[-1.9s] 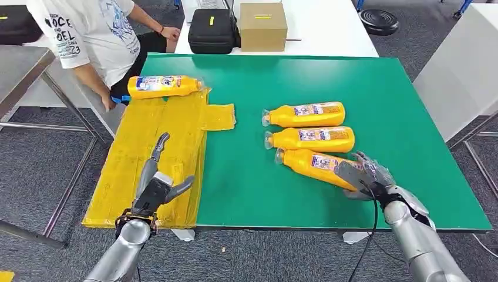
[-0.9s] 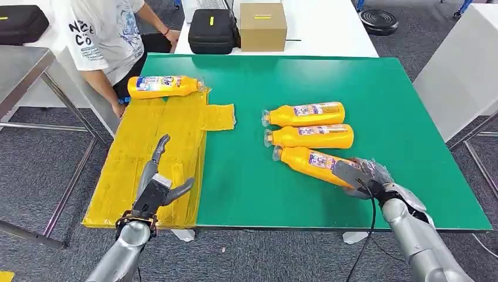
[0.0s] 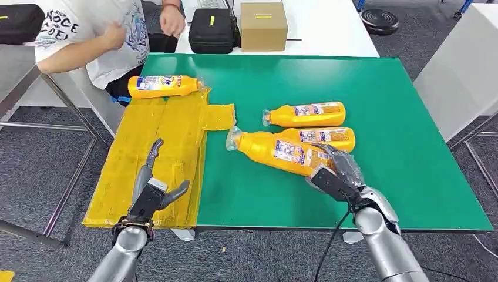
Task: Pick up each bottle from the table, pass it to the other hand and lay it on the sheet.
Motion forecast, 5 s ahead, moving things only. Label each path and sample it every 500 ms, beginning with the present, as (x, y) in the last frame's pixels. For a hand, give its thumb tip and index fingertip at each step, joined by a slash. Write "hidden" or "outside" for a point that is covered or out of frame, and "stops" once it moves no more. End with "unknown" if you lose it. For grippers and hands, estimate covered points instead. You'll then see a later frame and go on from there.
orange detergent bottle: (283, 153) (273, 150) (252, 154) (224, 165) (210, 166) (201, 169) (188, 173) (183, 173) (178, 174) (173, 175) (172, 174)
orange detergent bottle: (311, 139) (317, 158) (317, 181) (306, 198) (294, 199) (299, 198) (314, 197) (321, 200) stops
orange detergent bottle: (305, 115) (305, 115) (305, 115) (305, 115) (305, 115) (305, 115) (305, 115) (306, 122) (310, 139) (314, 155) (315, 162)
left robot hand: (188, 182)/(162, 140) (178, 178)/(167, 150) (177, 179)/(179, 157) (190, 184)/(195, 152) (196, 187)/(200, 141) (197, 186)/(201, 146) (197, 185)/(203, 155) (195, 186)/(203, 157) (191, 186)/(201, 159) (186, 186)/(199, 160) (185, 184)/(198, 160)
right robot hand: (307, 180)/(313, 145) (292, 179)/(302, 144) (270, 185)/(281, 150) (245, 196)/(254, 160) (233, 199)/(242, 163) (223, 201)/(232, 166) (212, 206)/(220, 169) (209, 206)/(217, 168) (207, 208)/(215, 165) (205, 210)/(214, 162) (205, 208)/(213, 160)
human hand on the left: (121, 25)/(124, 30) (220, 117)/(220, 125) (268, 177)/(269, 187) (266, 174)/(272, 186) (291, 164)/(301, 178) (306, 174)/(315, 188) (313, 177)/(324, 191) (310, 178)/(319, 193) (304, 167)/(307, 183) (298, 155)/(294, 173) (240, 87)/(234, 101)
human hand on the right: (163, 25)/(167, 34) (221, 67)/(235, 68) (256, 93)/(276, 88) stops

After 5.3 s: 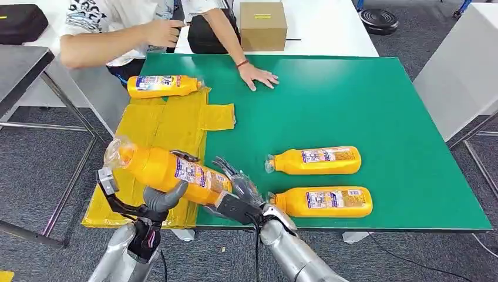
orange detergent bottle: (172, 174) (156, 157) (141, 147) (148, 146) (149, 156) (129, 170) (132, 172) (136, 172) (137, 169) (129, 171) (125, 177)
left robot hand: (185, 182)/(198, 160) (174, 164)/(177, 145) (163, 151)/(156, 133) (165, 153)/(157, 131) (160, 170)/(158, 143) (148, 187)/(149, 160) (148, 188)/(152, 161) (151, 188)/(158, 161) (151, 190)/(162, 156) (146, 195)/(158, 161) (139, 198)/(158, 164)
right robot hand: (205, 206)/(213, 160) (214, 212)/(210, 171) (228, 216)/(216, 175) (255, 202)/(242, 156) (298, 197)/(288, 144) (320, 201)/(313, 149) (321, 199)/(315, 149) (321, 199)/(314, 150) (322, 198)/(316, 152) (325, 197)/(318, 154) (327, 197)/(320, 155)
human hand on the left: (184, 23)/(179, 33) (153, 25)/(156, 34) (151, 28)/(154, 38) (151, 47)/(151, 55) (145, 67)/(144, 74) (145, 53)/(148, 59) (135, 88)/(129, 100) (121, 147)/(99, 169) (118, 144)/(102, 165) (114, 141)/(97, 158) (116, 134)/(99, 147)
human hand on the right: (254, 90)/(273, 87) (174, 25)/(182, 31) (167, 27)/(173, 28) (172, 46)/(177, 44) (168, 54)/(174, 53) stops

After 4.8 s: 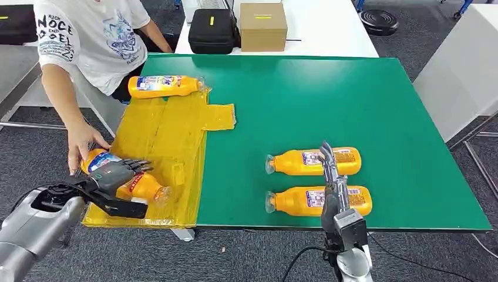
orange detergent bottle: (124, 178) (125, 177) (124, 177) (152, 136) (163, 102) (165, 93) stops
orange detergent bottle: (165, 86) (165, 86) (165, 86) (165, 86) (168, 82) (170, 75) (174, 67) (177, 63) (174, 70) (171, 74) (171, 73)
left robot hand: (138, 200)/(153, 167) (141, 195)/(167, 159) (172, 184)/(192, 146) (184, 184)/(184, 140) (196, 189)/(186, 141) (199, 189)/(187, 141) (201, 190)/(189, 141) (202, 190)/(190, 141) (202, 191)/(191, 142) (203, 192)/(193, 145) (199, 197)/(188, 149)
right robot hand: (327, 197)/(320, 154) (328, 196)/(320, 156) (327, 197)/(320, 159) (311, 196)/(315, 161) (333, 209)/(343, 171) (365, 215)/(365, 168) (364, 219)/(361, 173) (356, 211)/(351, 166) (348, 199)/(340, 156) (338, 192)/(327, 149) (336, 185)/(327, 141)
human hand on the left: (110, 147)/(86, 161) (124, 115)/(119, 125) (111, 132)/(89, 138) (129, 113)/(120, 121) (138, 92)/(132, 104) (141, 75)/(137, 87) (146, 29)/(148, 32) (160, 37)/(160, 42) (159, 54)/(158, 62) (149, 59)/(150, 65) (154, 44)/(158, 49)

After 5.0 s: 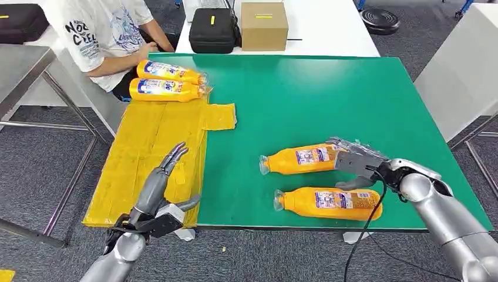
orange detergent bottle: (329, 203) (329, 203) (329, 203) (329, 203) (329, 203) (327, 203) (325, 203) (324, 202) (323, 200) (323, 198) (295, 186)
right robot hand: (336, 185)/(327, 141) (344, 206)/(333, 157) (348, 213)/(338, 165) (352, 220)/(342, 172) (355, 226)/(345, 177) (350, 224)/(340, 177) (345, 222)/(335, 176) (340, 220)/(331, 177) (338, 214)/(330, 181) (338, 212)/(329, 183) (313, 205)/(308, 172)
human hand on the left: (154, 44)/(158, 49) (167, 29)/(170, 37) (163, 23)/(167, 31) (159, 17)/(164, 24) (157, 13)/(162, 20) (160, 20)/(165, 28) (164, 27)/(169, 36) (165, 30)/(170, 40) (158, 19)/(163, 27) stops

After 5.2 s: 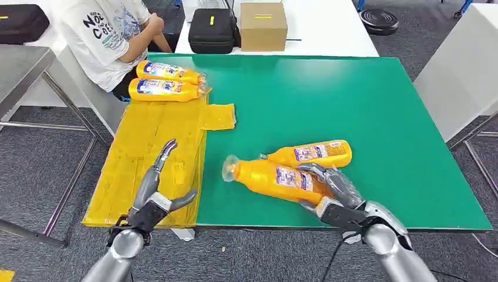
orange detergent bottle: (282, 181) (259, 160) (237, 153) (215, 163) (201, 166) (199, 167) (196, 167) (193, 168) (192, 171) (193, 175) (196, 177)
left robot hand: (195, 191)/(177, 144) (190, 186)/(178, 149) (188, 184)/(182, 148) (189, 184)/(190, 140) (194, 184)/(201, 144) (194, 183)/(202, 145) (192, 183)/(199, 145) (193, 184)/(197, 145) (195, 184)/(196, 146) (198, 183)/(195, 148) (202, 184)/(198, 149)
right robot hand: (300, 202)/(298, 167) (277, 186)/(279, 150) (255, 182)/(258, 146) (235, 193)/(237, 156) (222, 196)/(223, 160) (217, 196)/(220, 161) (213, 198)/(215, 163) (210, 199)/(212, 165) (209, 201)/(211, 166) stops
human hand on the left: (159, 18)/(163, 26) (165, 31)/(170, 39) (164, 46)/(168, 53) (153, 63)/(156, 69) outside outside outside outside outside outside outside

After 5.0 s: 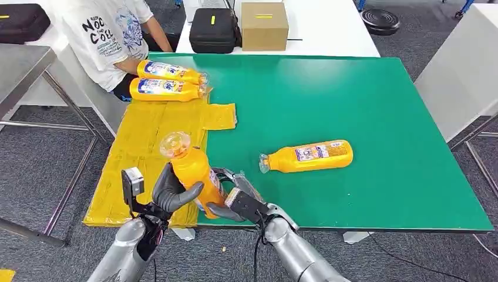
orange detergent bottle: (196, 177) (197, 174) (201, 169) (196, 168) (192, 166) (174, 147) (155, 132) (148, 147) (138, 174) stops
left robot hand: (202, 184)/(198, 149) (203, 184)/(200, 147) (207, 179)/(204, 142) (205, 177)/(190, 145) (202, 174)/(183, 143) (186, 159)/(169, 125) (172, 148)/(159, 109) (168, 164)/(162, 128) (158, 192)/(167, 164) (157, 190)/(166, 163) (156, 187)/(166, 162)
right robot hand: (208, 204)/(212, 170) (205, 205)/(214, 160) (222, 198)/(216, 155) (234, 190)/(220, 144) (239, 187)/(225, 138) (250, 186)/(242, 138) (255, 194)/(260, 145) (250, 207)/(265, 155) (254, 213)/(272, 160) stops

